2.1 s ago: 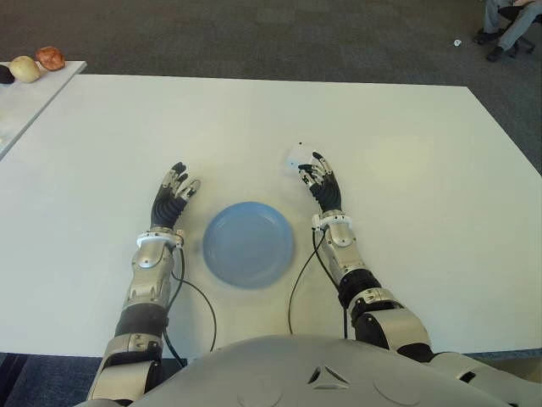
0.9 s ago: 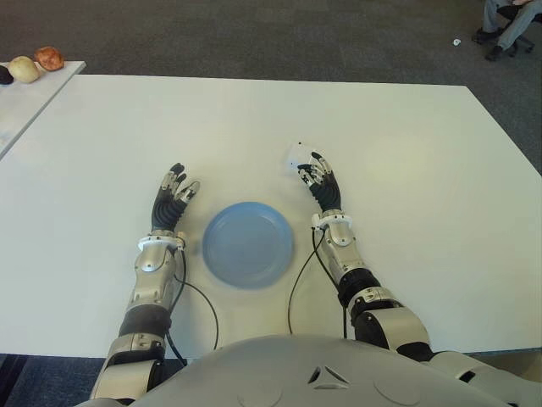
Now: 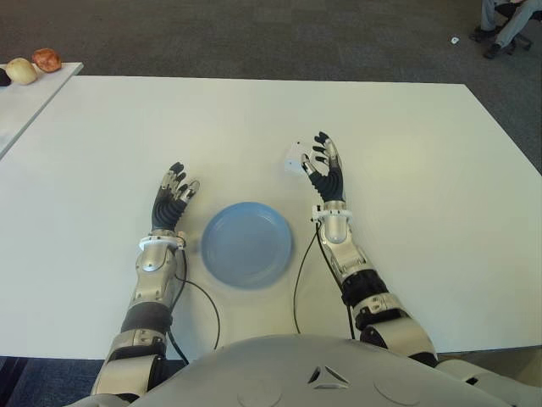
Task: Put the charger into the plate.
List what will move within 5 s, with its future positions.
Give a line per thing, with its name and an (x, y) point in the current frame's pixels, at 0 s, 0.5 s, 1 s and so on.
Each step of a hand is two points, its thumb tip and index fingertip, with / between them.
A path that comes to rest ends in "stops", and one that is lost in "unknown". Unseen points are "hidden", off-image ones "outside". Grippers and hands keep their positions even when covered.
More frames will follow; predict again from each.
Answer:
right robot hand: (303, 155)/(320, 133) (289, 146)/(314, 116) (282, 149)/(308, 116) (278, 145)/(300, 109) (279, 153)/(296, 118) (279, 161)/(291, 127) (278, 169)/(286, 134) (280, 173)/(287, 138) (283, 181)/(286, 146) (288, 182)/(288, 147) (287, 179)/(286, 146)

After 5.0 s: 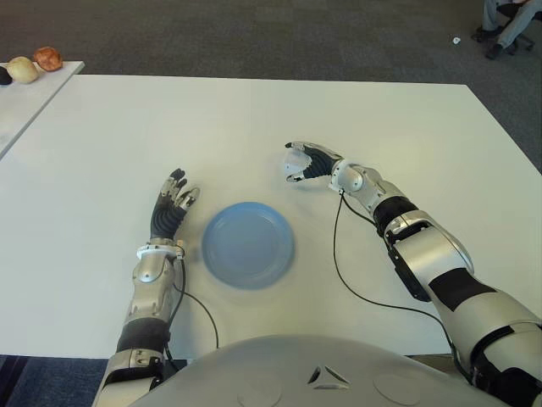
white charger: (298, 162) (301, 165) (311, 173) (316, 176) (318, 180) (321, 183) (322, 186) stops
right robot hand: (287, 179)/(286, 146) (295, 181)/(290, 150) (315, 191)/(305, 161) (320, 195)/(309, 166) (321, 198)/(311, 169) (322, 198)/(314, 167) (323, 196)/(314, 164) (322, 196)/(313, 161) (321, 193)/(311, 156) (312, 182)/(307, 141) (306, 179)/(303, 136)

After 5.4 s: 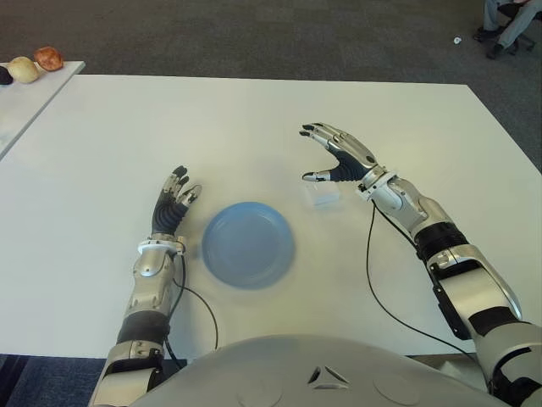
left robot hand: (200, 186)/(182, 167) (199, 186)/(181, 167) (198, 187)/(181, 167) (197, 188)/(179, 168) (193, 192)/(176, 171) (189, 196)/(173, 175) (186, 197)/(170, 176) (184, 198)/(168, 176) stops
right robot hand: (302, 177)/(300, 133) (306, 195)/(299, 155) (312, 205)/(298, 169) (313, 211)/(297, 176) (312, 212)/(296, 175) (310, 213)/(296, 172) (310, 213)/(299, 169) (305, 213)/(301, 171) stops

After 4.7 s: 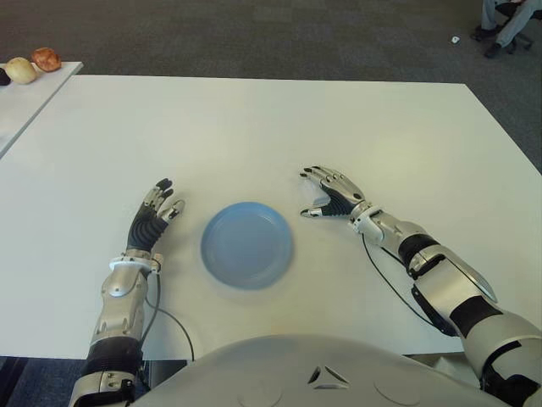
white charger: (323, 190) (323, 190) (324, 190) (328, 191) (331, 191) (333, 190) (334, 185) (327, 166) (296, 153) (265, 164) (256, 175)
left robot hand: (183, 201)/(167, 179) (183, 201)/(167, 179) (183, 201)/(168, 179) (180, 201)/(164, 179) (177, 200)/(161, 180) (178, 201)/(162, 180) (180, 202)/(163, 180) (181, 202)/(165, 179) (183, 196)/(167, 175) (185, 190)/(169, 170) (188, 187)/(172, 168)
right robot hand: (301, 213)/(301, 175) (302, 213)/(302, 175) (303, 209)/(305, 170) (305, 211)/(311, 178) (307, 213)/(316, 183) (308, 212)/(318, 181) (308, 207)/(318, 175) (299, 190)/(309, 153) (267, 181)/(276, 137) (237, 197)/(241, 148) (227, 208)/(231, 160)

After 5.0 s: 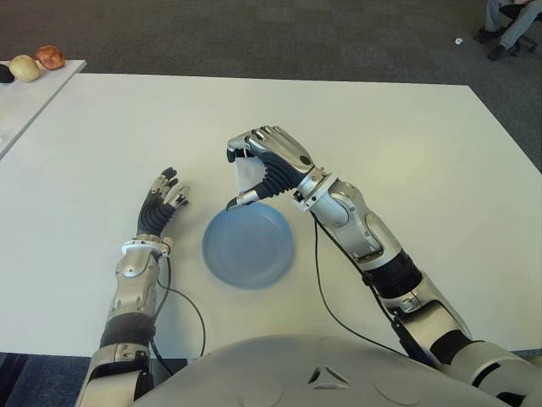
white charger: (256, 175) (255, 181) (255, 187) (256, 193) (254, 226) (254, 246) (254, 251) stops
left robot hand: (188, 187)/(172, 168) (190, 187)/(174, 168) (190, 186)/(175, 168) (190, 186)/(176, 167) (194, 186)/(180, 168) (197, 186)/(183, 167) stops
right robot hand: (227, 208)/(231, 160) (226, 214)/(229, 167) (228, 211)/(224, 158) (231, 209)/(219, 149) (229, 201)/(210, 133) (227, 188)/(210, 118) (226, 166)/(217, 98) (241, 125)/(252, 67) (302, 126)/(337, 83) (310, 154)/(342, 127) (308, 176)/(330, 156)

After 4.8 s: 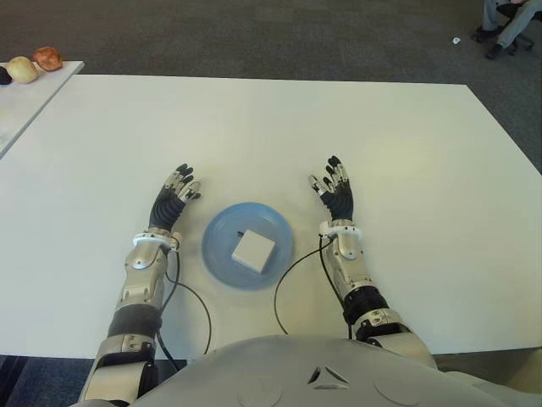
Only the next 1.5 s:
right robot hand: (310, 177)/(334, 157) (306, 173)/(325, 154) (300, 172)/(316, 154) (297, 170)/(311, 153)

